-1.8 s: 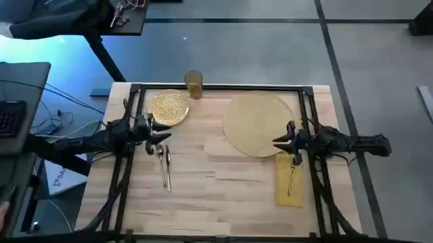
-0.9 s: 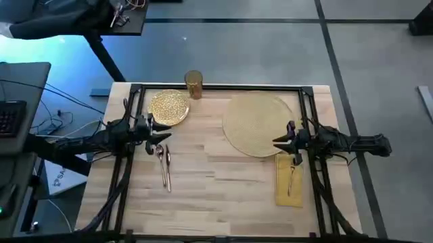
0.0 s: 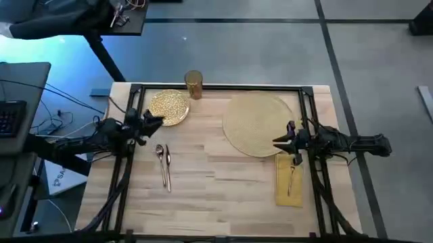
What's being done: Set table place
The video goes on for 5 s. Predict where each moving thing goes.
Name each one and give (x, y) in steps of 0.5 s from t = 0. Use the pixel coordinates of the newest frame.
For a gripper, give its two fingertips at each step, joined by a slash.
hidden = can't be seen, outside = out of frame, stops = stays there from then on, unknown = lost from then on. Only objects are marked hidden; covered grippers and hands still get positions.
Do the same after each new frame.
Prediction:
amber glass cup: (194, 84) (194, 84) (194, 84) (194, 84) (193, 84) (181, 109) (154, 172) hidden hidden hidden hidden
left gripper: (164, 117)/(163, 123) (144, 93)/(145, 98) (194, 86)/(188, 101) (207, 83)/(194, 91) (204, 83)/(191, 92) (191, 106)/(178, 117) (164, 164)/(152, 178) (154, 176)/(144, 190) (152, 179)/(141, 193) (151, 180)/(137, 195) (168, 167)/(156, 180)

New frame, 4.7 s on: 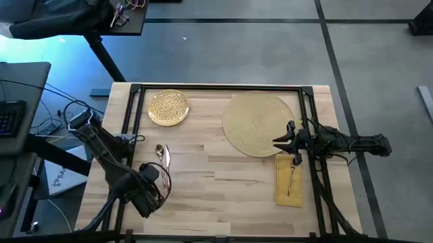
metal fork: (292, 176) (292, 176) (292, 176) (292, 176) (292, 176) (292, 176) (291, 177) (288, 178) (286, 178) (278, 179) (240, 173)
left gripper: (152, 178)/(136, 196) (179, 160)/(170, 170) (207, 141)/(204, 144) (209, 127)/(212, 133) (206, 129)/(208, 136) (206, 130)/(208, 138) (206, 130)/(209, 137) (206, 132)/(209, 139) (206, 133)/(208, 140) (202, 129)/(203, 136) (187, 122)/(187, 129)
right gripper: (272, 140)/(273, 145) (277, 131)/(278, 135) (283, 122)/(284, 125) (273, 113)/(275, 115) (278, 139)/(283, 144) (285, 159)/(294, 162) (285, 166)/(295, 167) (284, 168)/(292, 169) (285, 170)/(289, 171) (277, 171)/(280, 171) (239, 165)/(243, 165)

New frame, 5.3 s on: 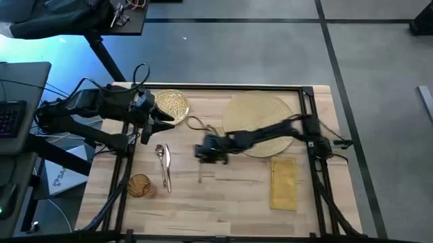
metal fork: (201, 164) (183, 167) (170, 169) stops
yellow cloth napkin: (283, 184) (283, 184) (283, 184) (283, 184) (283, 184) (283, 184) (283, 184) (283, 184) (268, 179) (256, 175) (255, 176)
left gripper: (175, 119)/(175, 126) (173, 119)/(174, 126) (173, 119)/(173, 126) (173, 118)/(173, 125) (176, 121)/(177, 128) (182, 123)/(183, 129) (187, 122)/(189, 129) (187, 122)/(189, 129) (189, 121)/(191, 128) stops
right gripper: (200, 156)/(204, 157) (182, 159)/(185, 160) (166, 161)/(173, 163) (189, 148)/(195, 152) (244, 155)/(251, 158) (274, 158)/(283, 160) (277, 158)/(286, 158) (279, 160)/(283, 160) (266, 157)/(269, 158) (253, 156)/(256, 157) (246, 160)/(249, 163)

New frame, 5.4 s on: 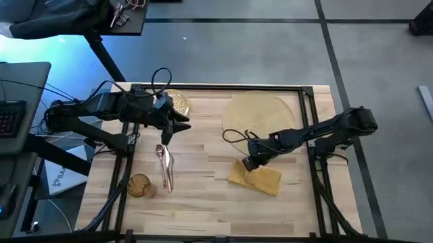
yellow cloth napkin: (255, 176) (255, 176) (255, 176) (254, 176) (234, 167) (206, 154) (208, 155) (209, 155) (210, 155) stops
right gripper: (244, 160)/(250, 165) (245, 161)/(249, 165) (245, 162)/(248, 164) (247, 159)/(250, 161) (242, 152)/(244, 155) (231, 150)/(233, 153) (233, 155)/(235, 159) (239, 155)/(240, 163) (242, 158)/(244, 168) (243, 163)/(245, 171) (245, 167)/(246, 171)

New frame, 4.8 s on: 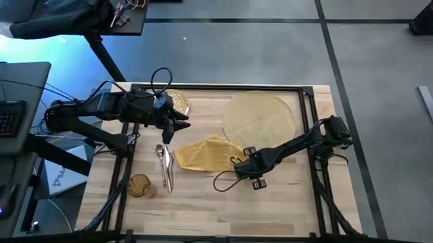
yellow cloth napkin: (210, 155) (215, 160) (224, 163) (227, 164) (228, 164) (228, 164) (227, 165) (228, 166) stops
left gripper: (189, 117)/(191, 125) (192, 119)/(195, 126) (207, 135)/(208, 142) (234, 151)/(234, 158) (242, 155)/(242, 162) (241, 153)/(242, 159) (239, 156)/(239, 160) (234, 162)/(234, 165) (228, 160)/(227, 164) (218, 154)/(217, 162) (209, 161)/(208, 169)
right gripper: (244, 167)/(246, 171) (245, 167)/(247, 170) (249, 154)/(250, 157) (253, 151)/(254, 153) (254, 151)/(255, 153) (255, 151)/(255, 153) (255, 151)/(256, 154) (257, 146)/(258, 151) (260, 146)/(262, 153) (263, 161)/(265, 169) (262, 171)/(263, 179)

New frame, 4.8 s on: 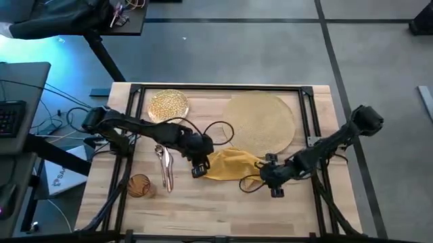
yellow cloth napkin: (231, 166) (231, 166) (231, 163) (235, 161) (238, 159) (243, 153) (249, 156) (253, 164) (259, 155) (259, 150) (258, 150)
left gripper: (209, 161)/(208, 168) (209, 162)/(208, 170) (228, 150)/(229, 157) (238, 142)/(239, 146) (237, 141)/(237, 143) (226, 145)/(226, 148) (215, 144)/(215, 146) (217, 148)/(218, 152) (241, 159)/(242, 167) (252, 164)/(255, 173) (251, 165)/(254, 173)
right gripper: (262, 171)/(265, 180) (260, 172)/(262, 177) (251, 141)/(252, 144) (251, 129)/(252, 132) (255, 125)/(256, 128) (263, 124)/(264, 126) (272, 132)/(274, 135) (273, 137)/(274, 139) (268, 118)/(270, 121) (268, 111)/(269, 113) (267, 110)/(269, 113)

